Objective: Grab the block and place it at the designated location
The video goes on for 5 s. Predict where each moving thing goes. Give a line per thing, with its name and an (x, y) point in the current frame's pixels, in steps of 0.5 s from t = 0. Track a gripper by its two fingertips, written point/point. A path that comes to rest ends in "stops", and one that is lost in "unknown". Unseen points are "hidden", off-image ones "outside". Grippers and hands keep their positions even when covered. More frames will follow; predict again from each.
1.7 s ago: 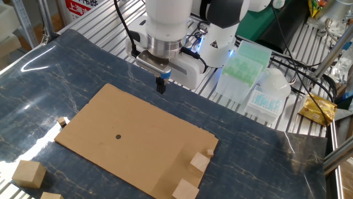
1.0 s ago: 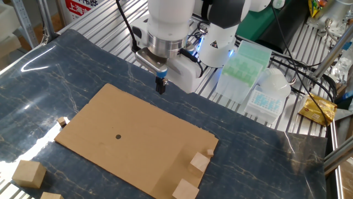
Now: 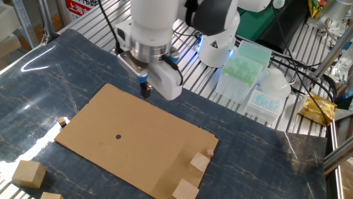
gripper: (145, 96)/(145, 96) (141, 96)/(141, 96) (137, 95)/(137, 95) (137, 94)/(137, 94) (137, 94)/(137, 94) (138, 94)/(138, 94) (137, 95)/(137, 95) (131, 99)/(131, 99) (121, 104)/(121, 104) (114, 105)/(114, 105) (101, 104)/(101, 104)

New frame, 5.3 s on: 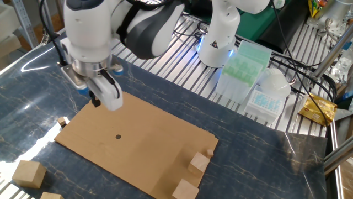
gripper: (96, 104)/(96, 104) (88, 104)/(88, 104) (86, 106)/(86, 106) (86, 106)/(86, 106) (86, 106)/(86, 106) (86, 106)/(86, 106) (86, 106)/(86, 106) (85, 106)/(85, 106) (85, 106)/(85, 106) (85, 106)/(85, 106) (72, 98)/(82, 119)

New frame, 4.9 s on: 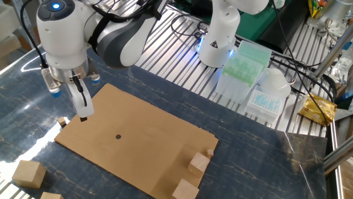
gripper: (73, 98)/(83, 119) (67, 96)/(78, 116) (52, 90)/(63, 108) (42, 89)/(55, 105) (43, 93)/(55, 109) (47, 100)/(59, 117) (50, 106)/(60, 122) (51, 106)/(60, 123) (52, 105)/(60, 123) stops

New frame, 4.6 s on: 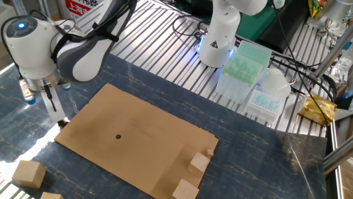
gripper: (53, 105)/(61, 124) (54, 106)/(62, 124) (56, 114)/(64, 131) (56, 114)/(65, 131) (56, 114)/(65, 131) (56, 114)/(65, 131) (56, 114)/(65, 131) (60, 121)/(61, 124) (59, 116)/(61, 118) (67, 112)/(69, 114) (77, 113)/(78, 115)

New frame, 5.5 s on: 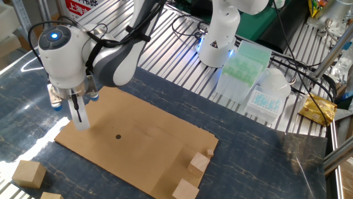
small wooden block: hidden hidden (82, 122) (93, 124) (103, 126) (112, 130) (118, 135) stops
gripper: (81, 117)/(82, 120) (81, 117)/(82, 120) (79, 117)/(81, 120) (90, 119)/(91, 122) (98, 121)/(100, 124) (112, 125)/(113, 128) (118, 130)/(119, 133) (115, 133)/(116, 136) stops

